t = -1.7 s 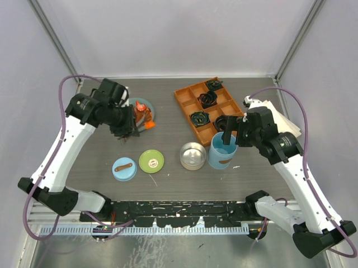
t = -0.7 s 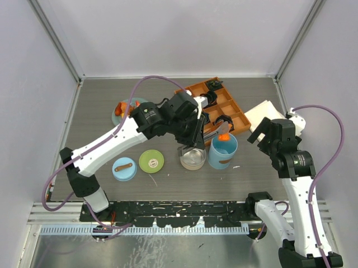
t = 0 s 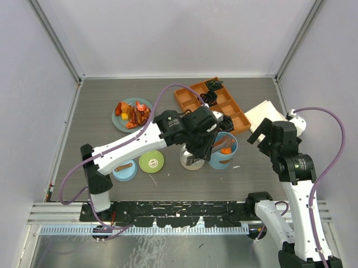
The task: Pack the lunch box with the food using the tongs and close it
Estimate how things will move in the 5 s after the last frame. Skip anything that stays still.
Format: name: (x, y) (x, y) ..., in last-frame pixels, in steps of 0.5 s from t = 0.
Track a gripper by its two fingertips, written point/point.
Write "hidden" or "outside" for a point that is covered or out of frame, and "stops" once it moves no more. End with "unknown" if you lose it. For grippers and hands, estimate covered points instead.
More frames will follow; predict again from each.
metal tongs: (210, 151) (209, 149) (185, 144) (152, 129) (120, 113) (118, 110) (119, 108) (119, 108) (119, 109) (118, 110) (116, 109)
robot's left gripper: (205, 156)/(209, 158) (204, 153)/(210, 156) (178, 150)/(185, 153) (144, 135)/(152, 137) (114, 120)/(123, 119) (113, 114)/(120, 112) (115, 113)/(122, 111) (115, 115)/(122, 113) (116, 117)/(122, 115) (118, 117)/(121, 116) (114, 116)/(118, 116)
robot's right gripper: (254, 135)/(273, 148) (253, 136)/(273, 149) (245, 143)/(264, 154) (236, 148)/(255, 157) (234, 142)/(252, 150) (233, 141)/(252, 149) (231, 136)/(250, 144) stops

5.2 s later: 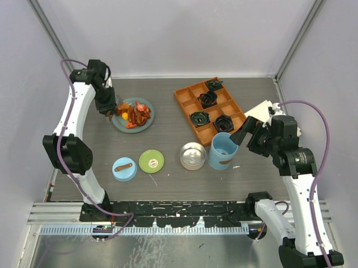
metal tongs: (114, 108) (114, 111) (113, 114) (112, 117) (114, 119) (116, 122) (113, 119) (113, 117) (131, 113) (159, 119) (189, 134)
orange fried food piece: (122, 108) (122, 114) (122, 120) (123, 121) (124, 122) (125, 122) (124, 121) (124, 120) (147, 111) (180, 115) (214, 132)
robot's left gripper: (113, 115)/(116, 115) (118, 114)/(121, 113) (112, 125)/(119, 124) (110, 127)/(117, 126) (111, 130)/(119, 128) (114, 132)/(120, 131) (113, 129)/(117, 128) (112, 126)/(116, 125) (120, 119)/(124, 118) (159, 124)/(163, 125) (188, 142)/(192, 143)
robot's right gripper: (232, 136)/(250, 144) (232, 136)/(250, 145) (232, 137)/(250, 145) (231, 137)/(249, 146) (231, 137)/(249, 146) (231, 138)/(248, 146) (231, 138)/(249, 146) (231, 138)/(249, 146) (231, 138)/(249, 147) (233, 138)/(251, 147) (243, 137)/(262, 148)

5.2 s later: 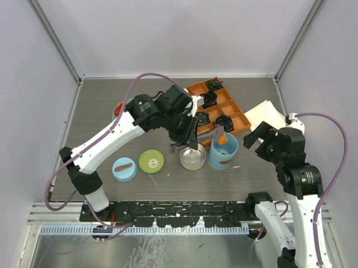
metal tongs: (197, 139) (202, 143) (192, 134) (151, 113) (111, 109) (110, 108) (111, 109) (113, 111) stops
orange fried food piece: (223, 139) (222, 147) (218, 149) stops
robot's left gripper: (193, 146)/(197, 147) (196, 150)/(201, 152) (195, 145)/(201, 148) (141, 117)/(148, 117) (107, 117)/(114, 115) (106, 114)/(113, 113) (108, 115)/(115, 115) (110, 117)/(117, 116) (110, 121)/(115, 120) stops
robot's right gripper: (246, 137)/(264, 148) (246, 136)/(264, 148) (246, 136)/(264, 148) (245, 136)/(263, 148) (243, 136)/(262, 147) (243, 135)/(261, 146) (241, 135)/(259, 146) stops

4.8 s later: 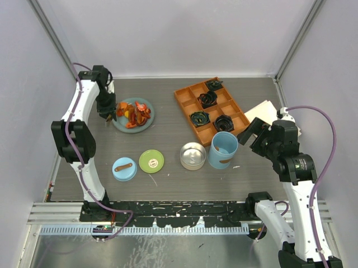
metal tongs: (113, 113) (116, 106) (149, 108) (185, 127) (199, 136) (196, 135) (194, 134) (172, 124) (137, 112) (121, 112) (120, 115)
red sausage: (120, 111) (125, 102) (163, 101) (207, 122) hidden hidden hidden hidden hidden hidden hidden
robot's left gripper: (111, 121)/(114, 120) (109, 115)/(112, 115) (147, 115)/(150, 115) (185, 132)/(188, 133) (198, 150)/(201, 151) (196, 154)/(201, 156) (194, 147)/(200, 150) (163, 124)/(170, 125) (128, 119)/(136, 119) (115, 121)/(122, 119) (115, 118)/(122, 117)

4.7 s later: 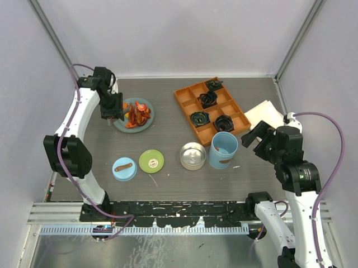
metal tongs: (120, 115) (120, 114) (120, 114) (120, 114) (120, 114) (119, 114) (116, 111) (114, 108) (119, 106) (144, 107) (171, 120)
brown meat slice: (131, 114) (131, 114) (131, 114) (131, 114) (131, 114) (128, 114) (127, 111) (127, 107) (134, 105) (166, 100) (197, 115)
robot's left gripper: (115, 120)/(123, 119) (116, 118)/(123, 118) (118, 120)/(124, 120) (119, 121)/(123, 120) (119, 121)/(122, 120) (115, 121)/(119, 121) (114, 120)/(117, 120) (112, 115)/(115, 114) (116, 114)/(119, 113) (146, 114)/(149, 114) (169, 127)/(172, 128)

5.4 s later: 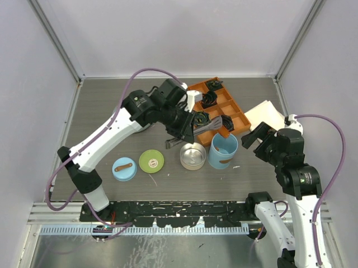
metal tongs: (194, 132) (199, 143) (199, 141) (177, 121) (144, 106) (128, 102) (125, 103) (126, 105) (128, 107) stops
brown meat slice: (223, 131) (224, 145) (222, 150) stops
robot's left gripper: (190, 139)/(193, 140) (193, 149)/(196, 151) (194, 146)/(198, 149) (177, 130)/(183, 132) (136, 110)/(142, 109) (126, 109)/(132, 107) (122, 110)/(128, 107) (124, 112)/(129, 109) (126, 113)/(131, 111) stops

